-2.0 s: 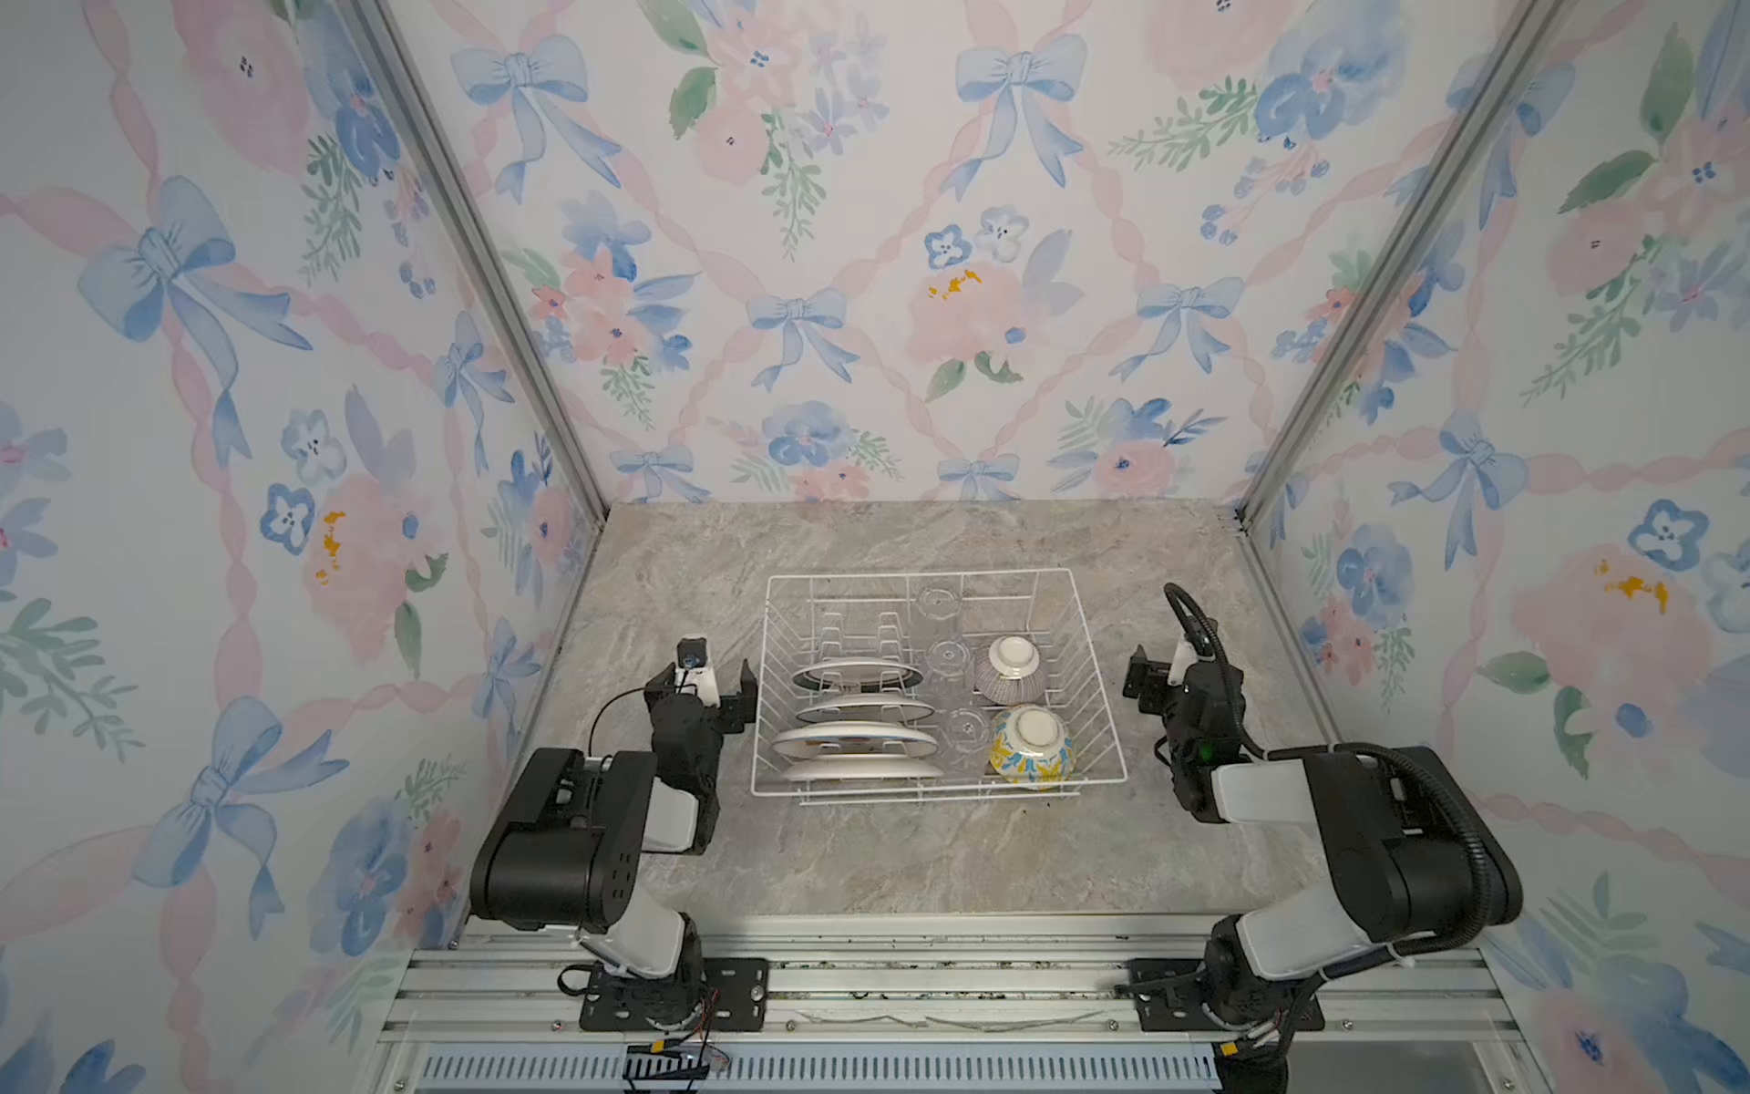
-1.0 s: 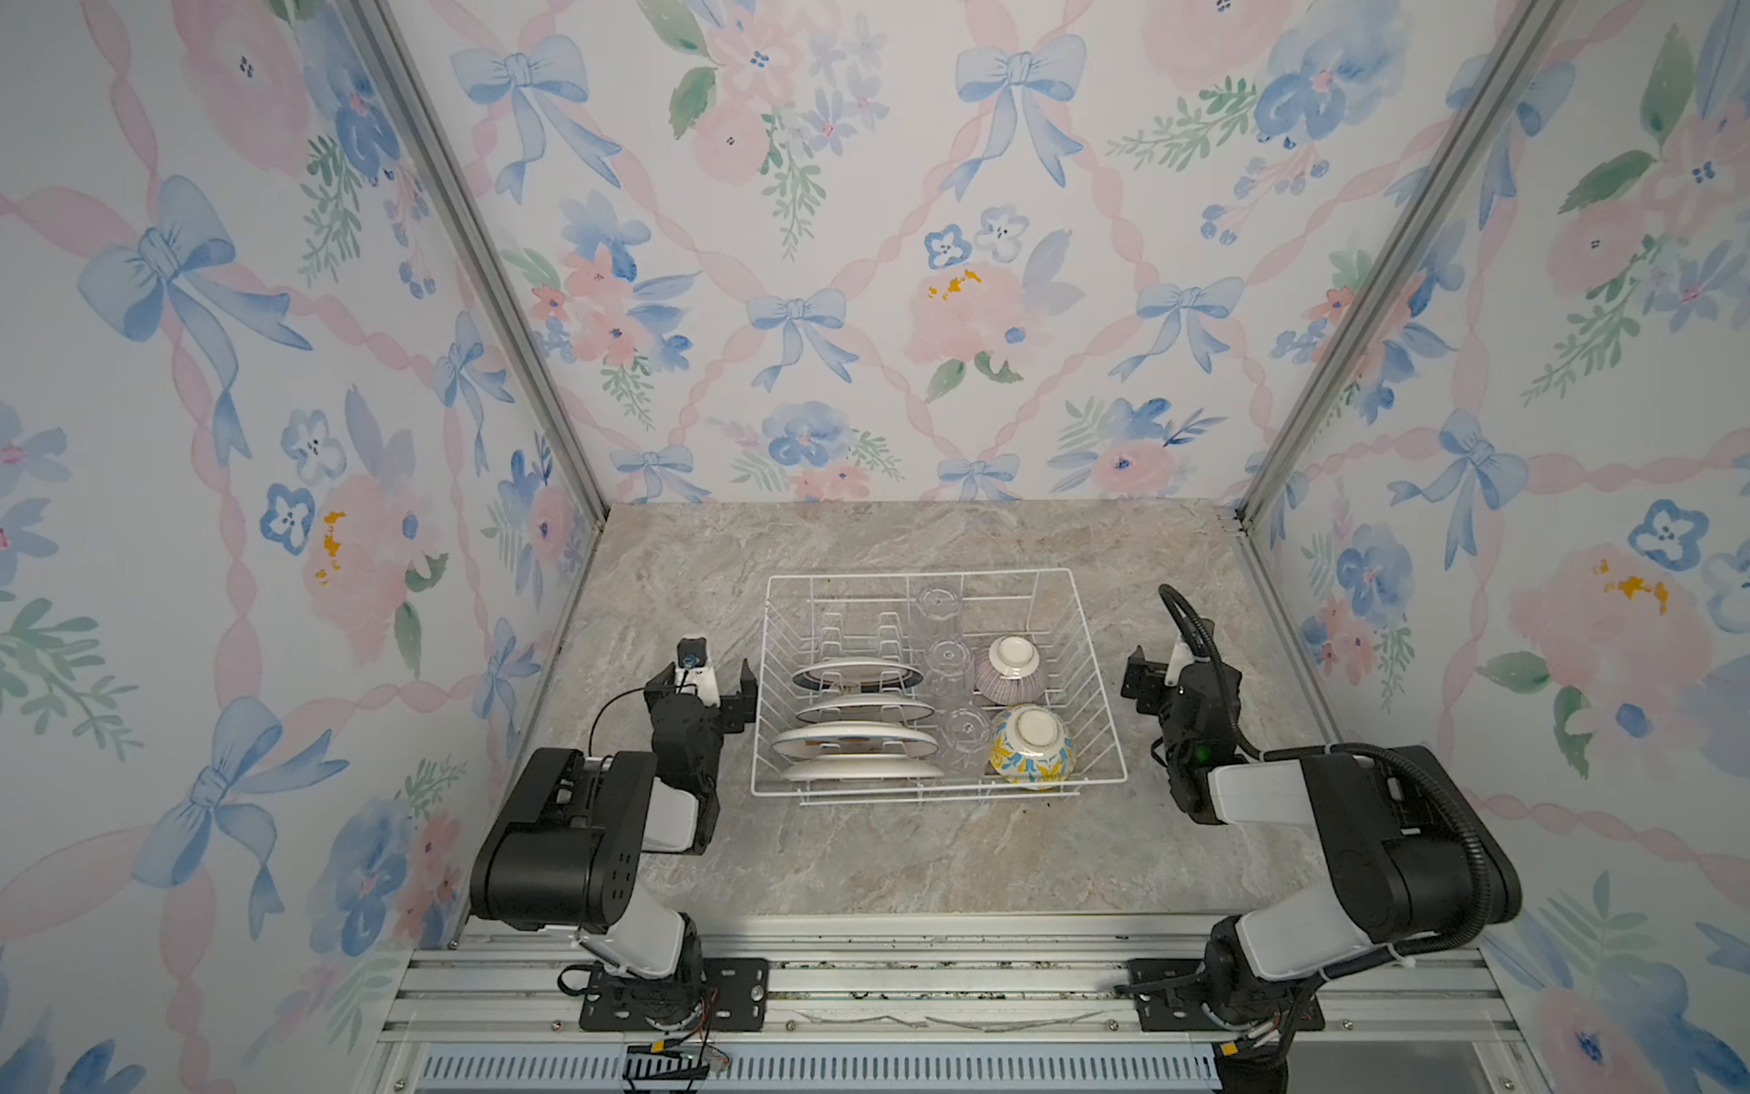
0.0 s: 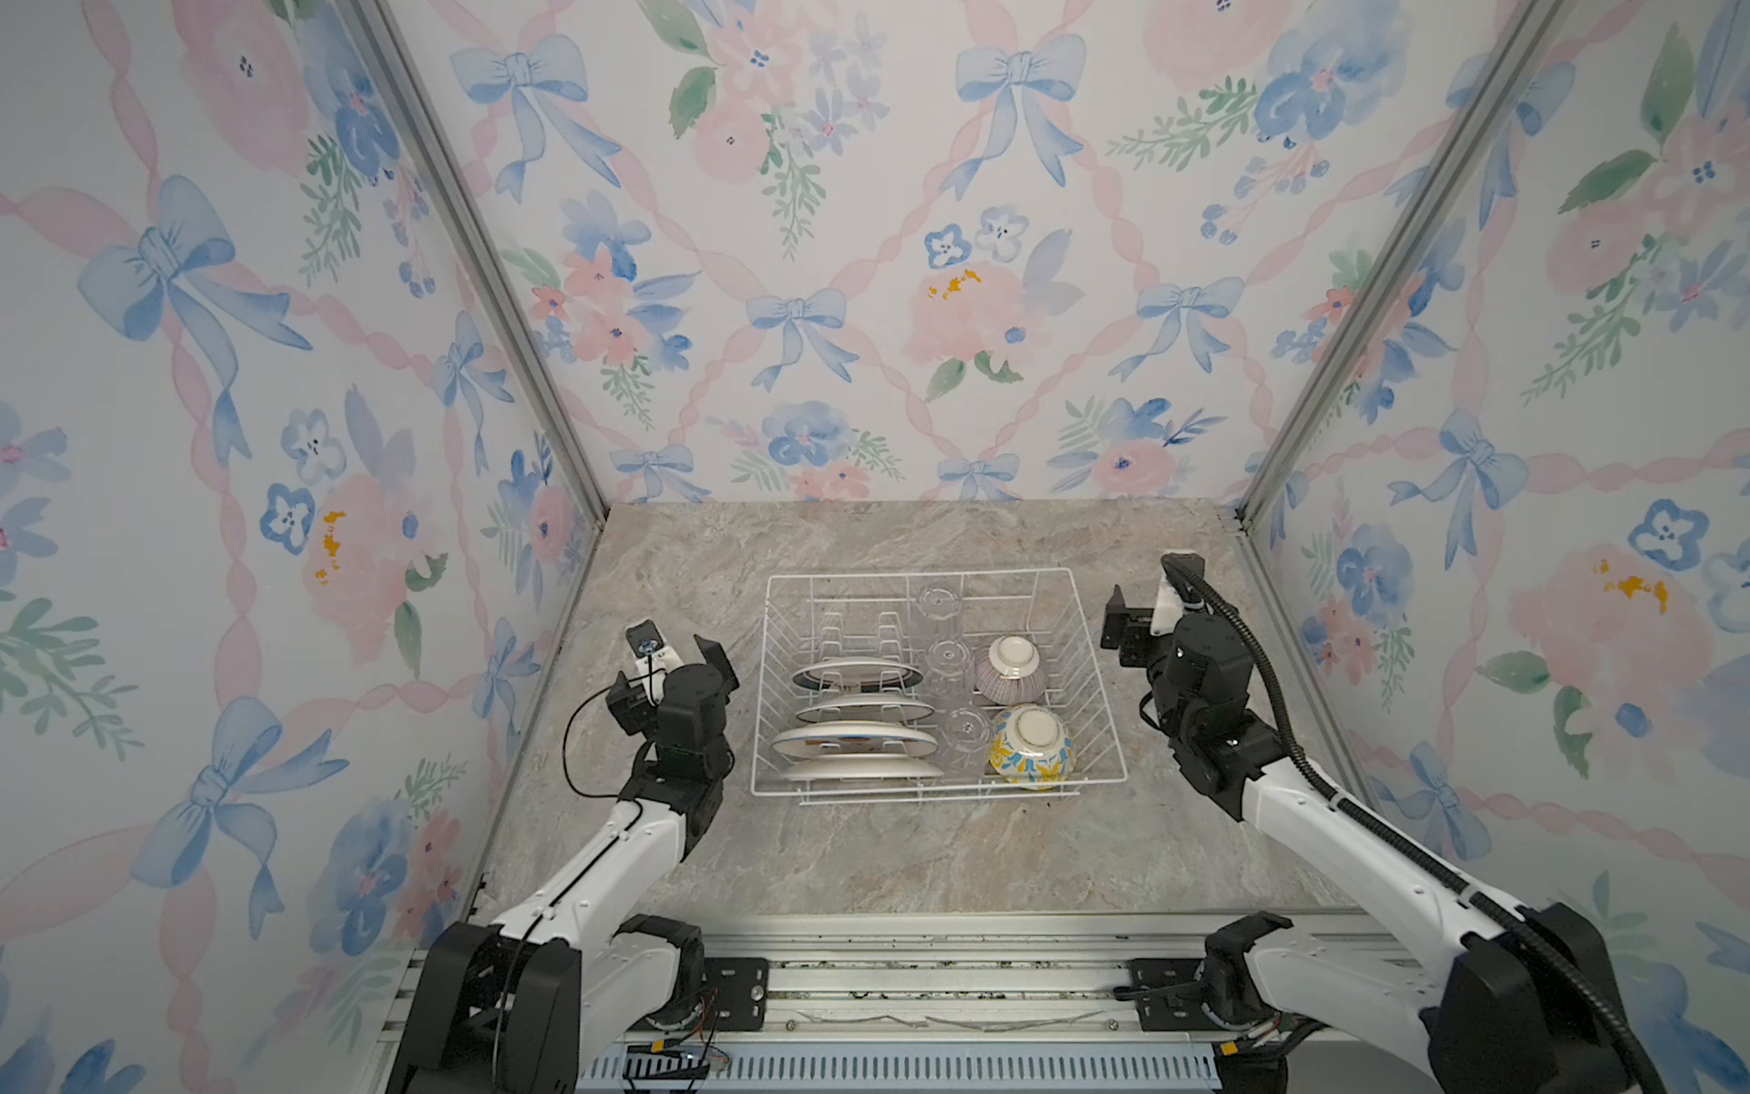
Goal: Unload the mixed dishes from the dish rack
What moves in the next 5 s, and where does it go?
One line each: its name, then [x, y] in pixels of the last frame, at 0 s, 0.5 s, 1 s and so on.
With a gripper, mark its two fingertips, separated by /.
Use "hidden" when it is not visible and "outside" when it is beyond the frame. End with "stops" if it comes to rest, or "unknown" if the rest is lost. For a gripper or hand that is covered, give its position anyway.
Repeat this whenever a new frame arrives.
white plate with green and red rim: [856, 676] [856, 676] [856, 676] [856, 676] [854, 669] [853, 667] [857, 659] [877, 621] [900, 578] [931, 548] [941, 563]
robot's left gripper: [626, 673]/[697, 639] [667, 661]/[737, 633] [686, 634]/[757, 611] [703, 629]/[774, 610] [705, 639]/[775, 621] [706, 652]/[775, 634] [706, 654]/[776, 636] [707, 653]/[775, 632] [729, 644]/[790, 622] [794, 614]/[846, 596] [850, 574]/[891, 563]
robot's right gripper: [1117, 590]/[1196, 591] [959, 609]/[1011, 573] [891, 660]/[918, 624] [867, 684]/[884, 657] [875, 652]/[881, 642] [863, 670]/[871, 654] [875, 649]/[880, 639] [894, 601]/[896, 598] [939, 567]/[943, 566] [985, 551]/[988, 551] [994, 571]/[996, 572]

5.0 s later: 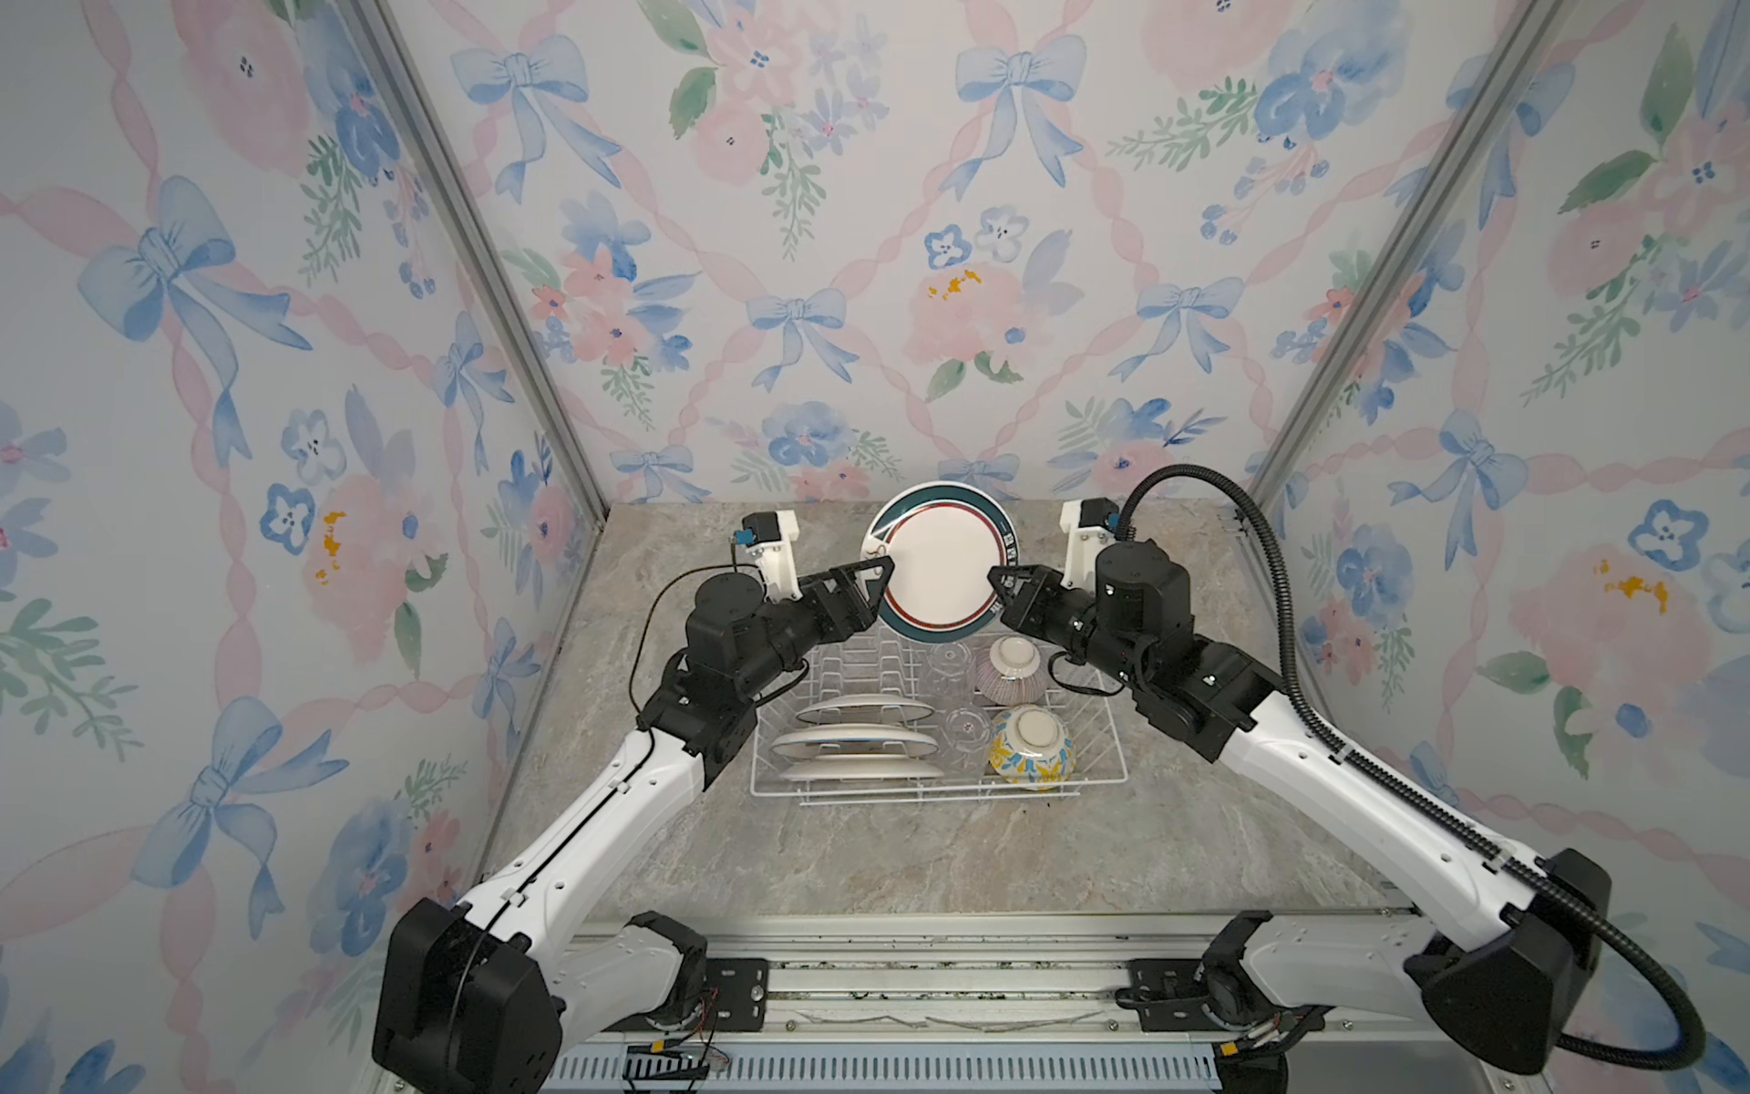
white plate with green and red rim: [941, 563] [949, 574] [951, 569] [863, 573] [775, 578] [686, 583] [668, 644] [684, 676] [695, 687] stops
robot's left gripper: [850, 574]/[891, 563] [867, 580]/[898, 571] [893, 570]/[895, 569] [885, 563]/[887, 562] [789, 546]/[791, 545] [639, 607]/[640, 605] [631, 674]/[632, 672] [640, 695]/[642, 693] [646, 714]/[659, 697] [633, 732]/[673, 680] [672, 699]/[720, 656]
robot's right gripper: [994, 571]/[996, 572] [1002, 584]/[1004, 585] [1004, 583]/[1006, 584] [974, 582]/[1005, 596] [976, 568]/[1024, 582] [982, 593]/[1037, 598] [979, 632]/[1037, 629] [955, 679]/[1014, 667] [934, 692]/[993, 674] [922, 692]/[981, 668] [913, 697]/[970, 663]

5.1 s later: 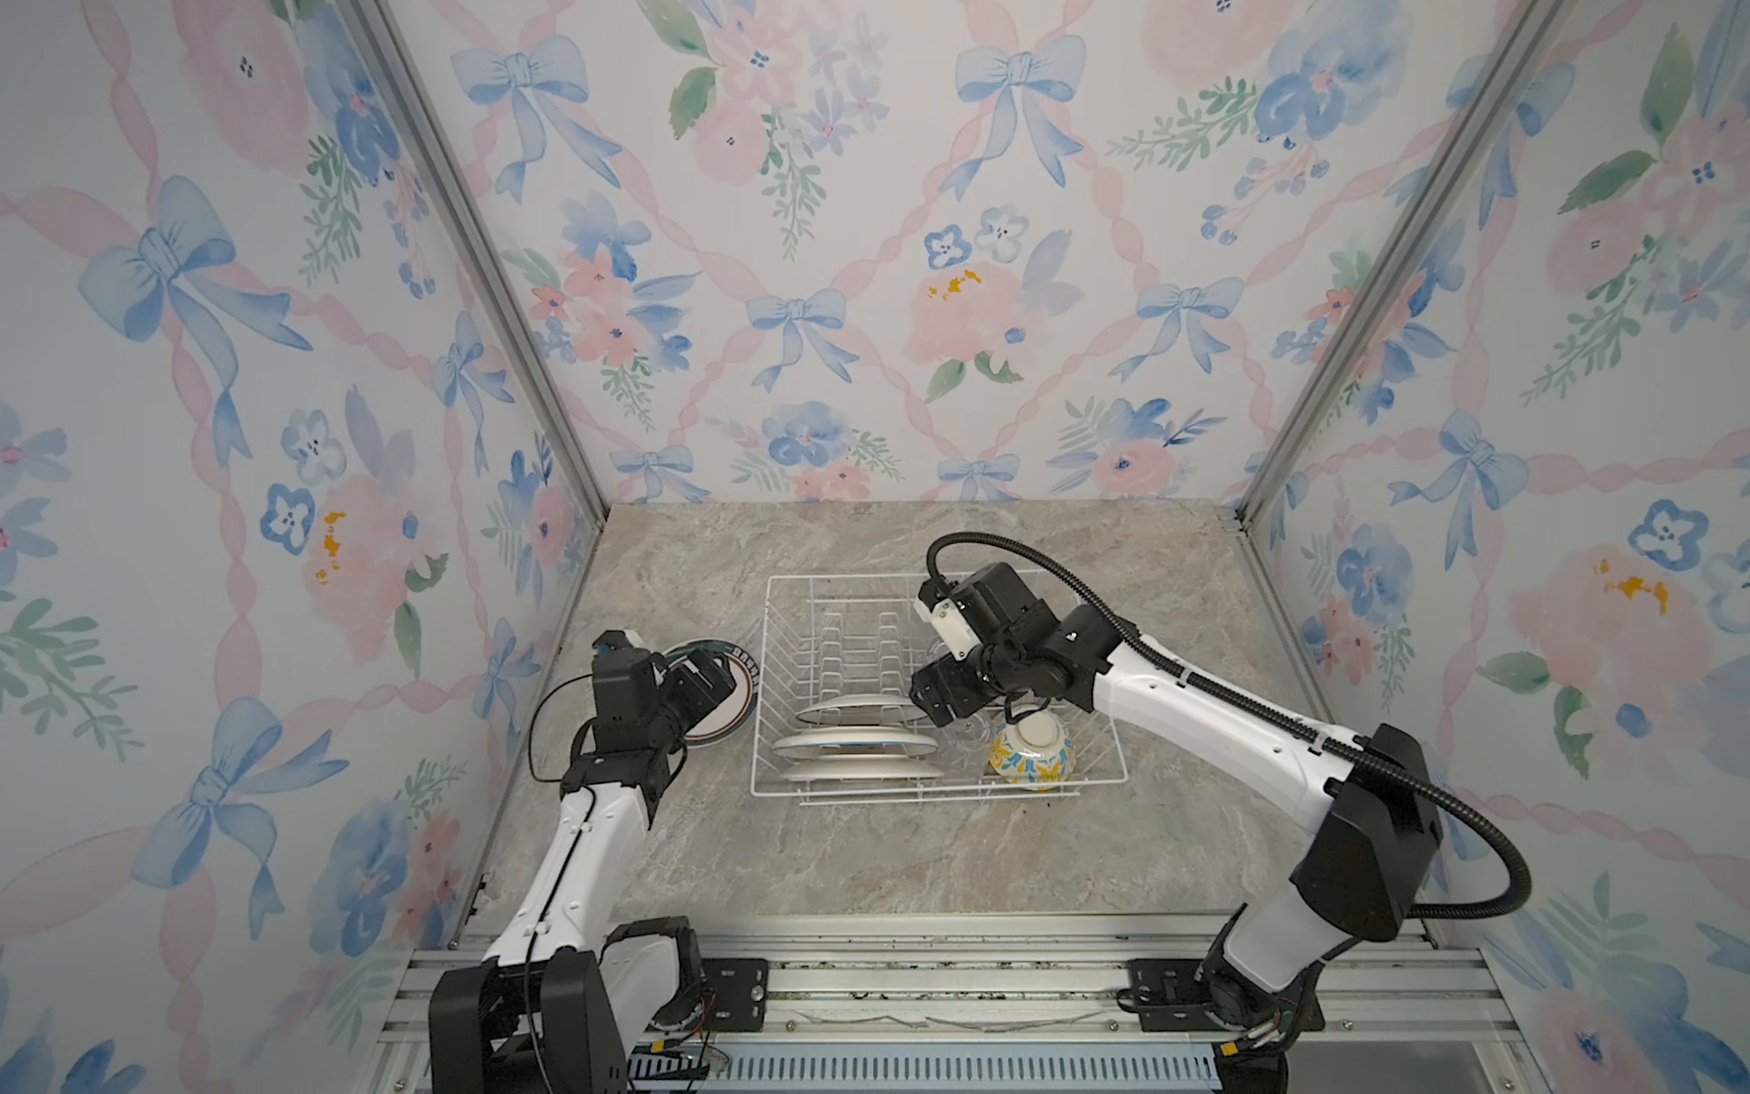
white plate with thin dark rim and emblem: [864, 708] [860, 708] [859, 708] [857, 708] [853, 708] [853, 708] [851, 697] [842, 688] [862, 627] [916, 557] [929, 540]
robot's left gripper: [676, 701]/[724, 658] [681, 684]/[730, 642] [680, 671]/[729, 630] [684, 670]/[733, 629] [689, 673]/[738, 633] [691, 673]/[740, 633] [698, 676]/[747, 637] [698, 676]/[747, 636] [697, 676]/[747, 636] [720, 651]/[771, 617] [802, 597]/[852, 575]
robot's right gripper: [912, 698]/[963, 665] [890, 696]/[927, 664] [907, 715]/[943, 679] [900, 724]/[935, 689] [882, 712]/[913, 678] [874, 718]/[895, 688] [877, 694]/[885, 680] [884, 675]/[886, 671] [912, 625]/[914, 622] [964, 570]/[968, 569] [963, 577]/[966, 578]

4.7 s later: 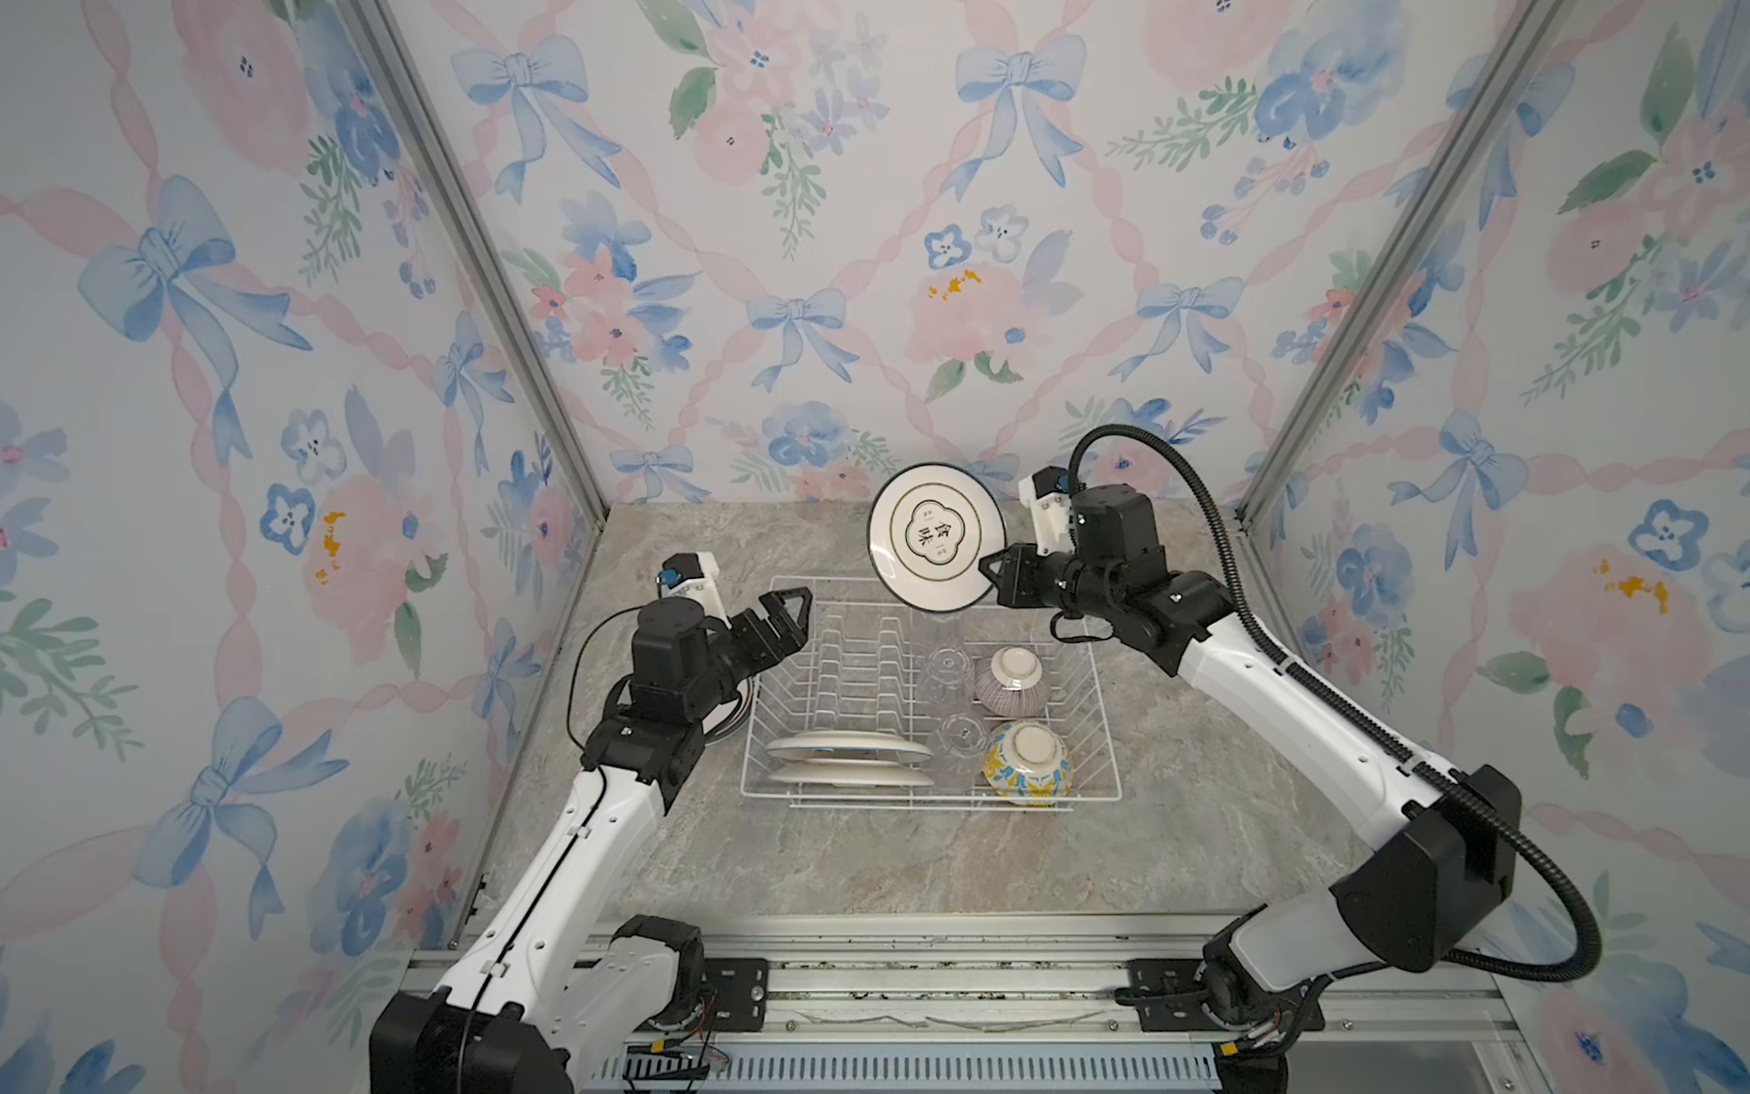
white plate with thin dark rim and emblem: [938, 536] [923, 543] [915, 545] [920, 542] [893, 544] [820, 542] [722, 566] [670, 619] [679, 661] [690, 674] [698, 688]
robot's left gripper: [756, 620]/[808, 594] [817, 587]/[867, 566] [851, 570]/[878, 558] [874, 543]/[876, 542] [850, 547]/[852, 546] [797, 553]/[799, 552] [662, 585]/[663, 582] [632, 644]/[634, 641] [645, 681]/[646, 678] [659, 689]/[660, 686] [656, 715]/[670, 691]
robot's right gripper: [979, 564]/[982, 564] [959, 580]/[961, 581] [956, 580]/[958, 581] [960, 575]/[967, 579] [948, 569]/[985, 582] [954, 571]/[998, 580] [966, 587]/[1014, 591] [981, 601]/[1033, 599] [982, 611]/[1036, 608] [961, 643]/[1018, 631] [950, 658]/[1008, 638]

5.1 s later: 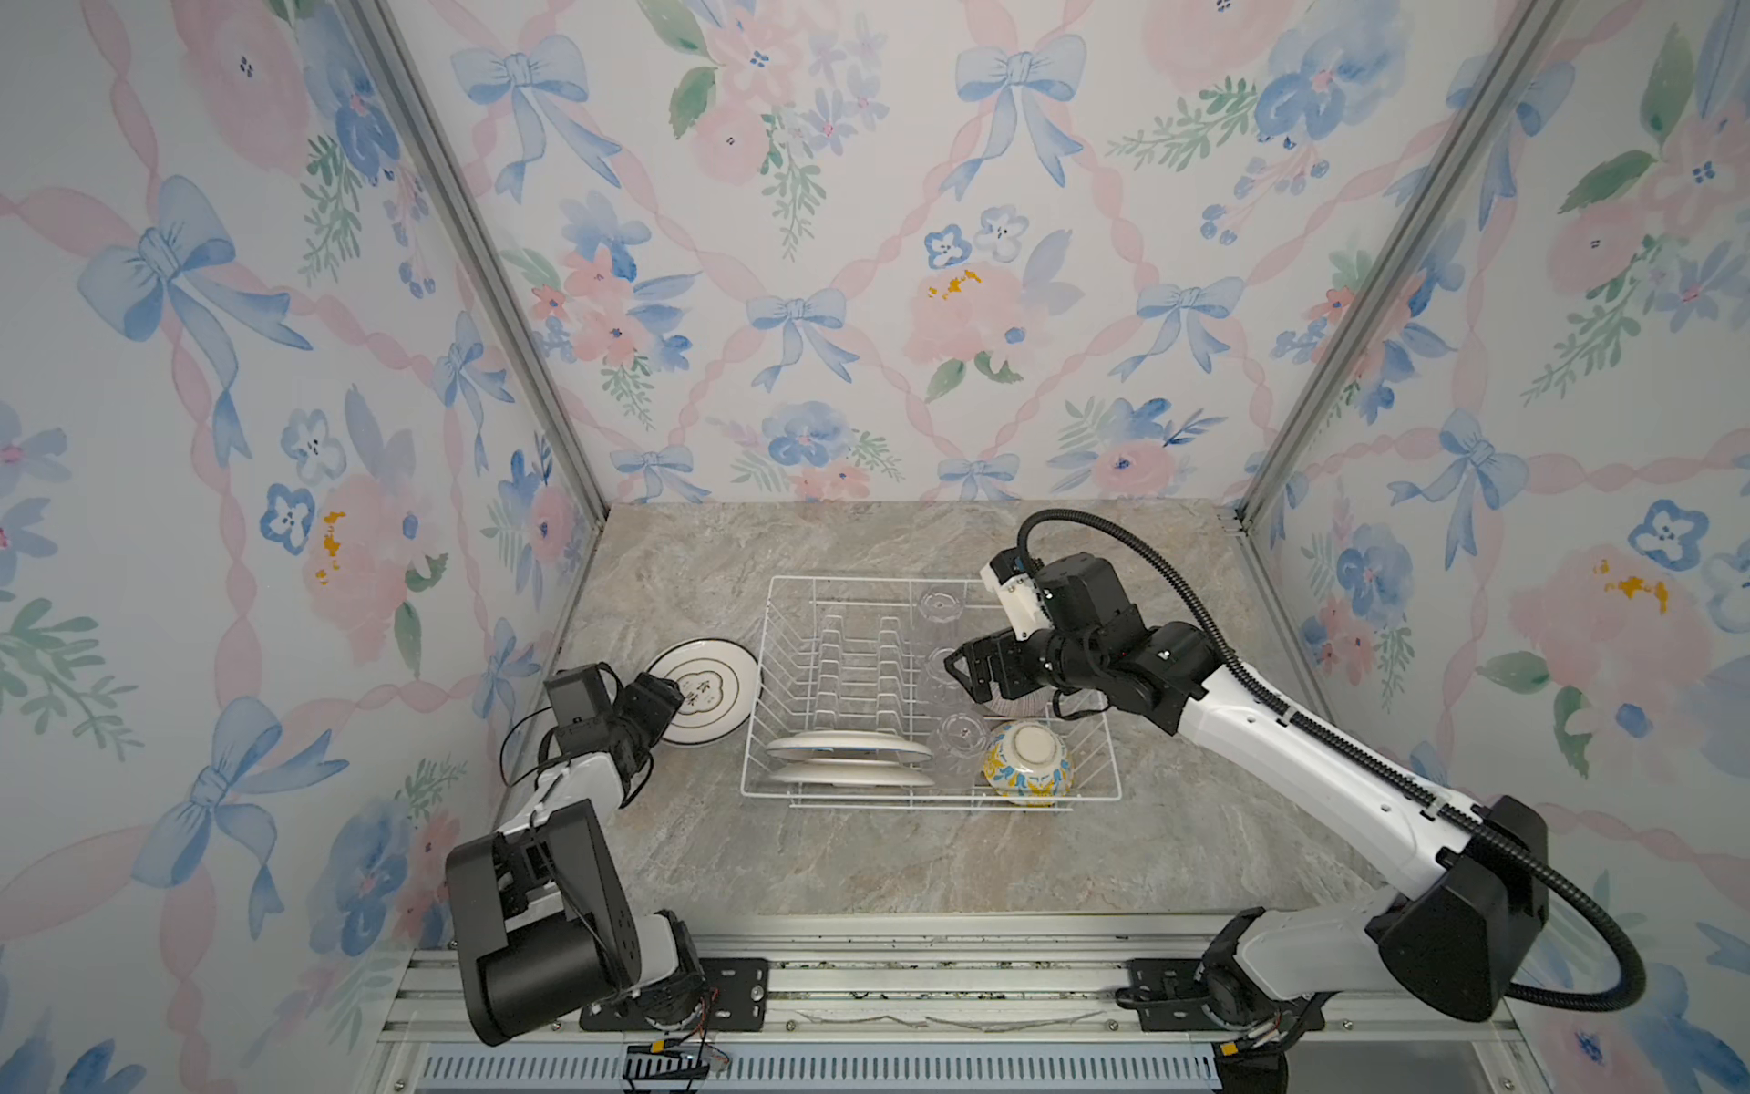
robot's left gripper: [649, 729]/[676, 685] [661, 736]/[700, 685] [694, 724]/[734, 676] [720, 700]/[763, 656] [733, 688]/[778, 647] [742, 675]/[789, 635] [742, 668]/[790, 627] [740, 635]/[792, 597] stops
robot's right gripper: [946, 665]/[1004, 643] [927, 692]/[981, 657] [896, 724]/[944, 679] [881, 723]/[930, 679] [865, 714]/[914, 671] [874, 687]/[923, 654] [885, 684]/[933, 654] [915, 712]/[956, 672] [908, 752]/[942, 703] [894, 756]/[925, 714] [888, 756]/[912, 724]

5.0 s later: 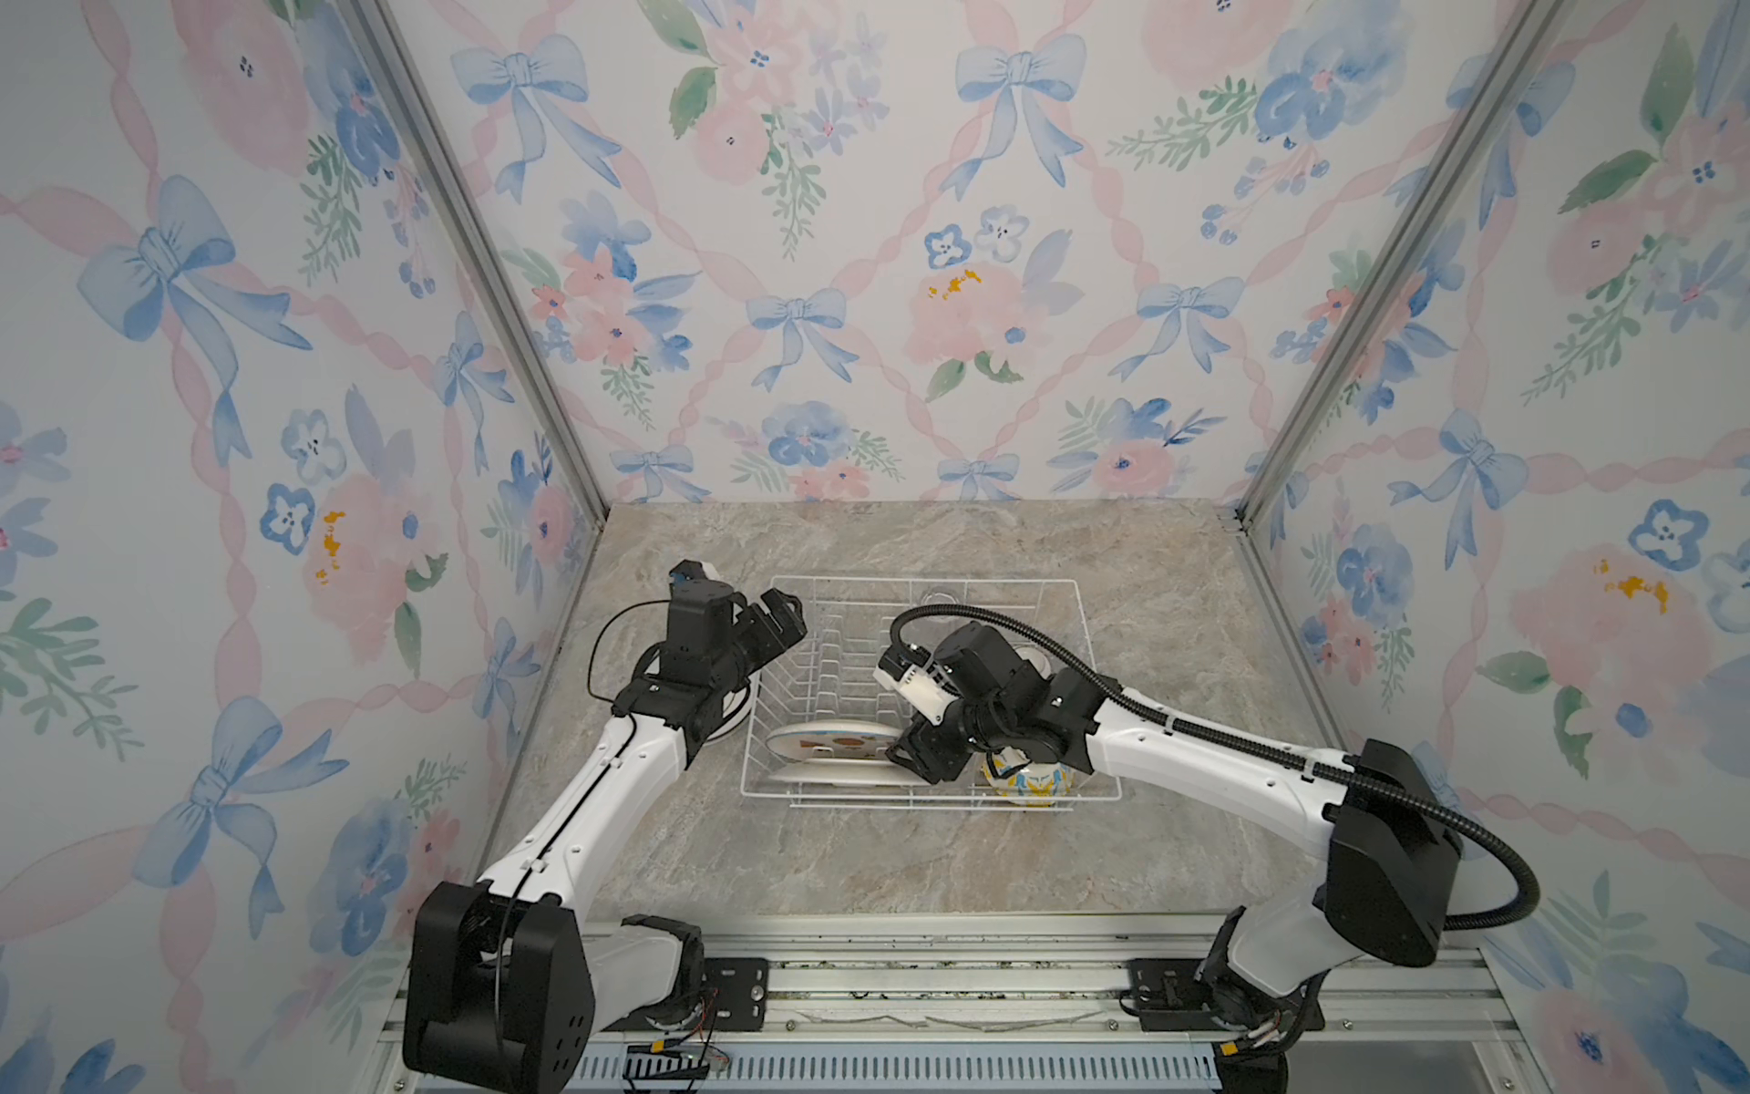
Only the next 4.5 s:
robot's right gripper: [888, 757]/[913, 724] [890, 745]/[907, 720] [883, 741]/[894, 722] [889, 729]/[895, 716] [895, 724]/[900, 714] [900, 723]/[903, 715] [905, 725]/[908, 717] [910, 722]/[913, 715] stops

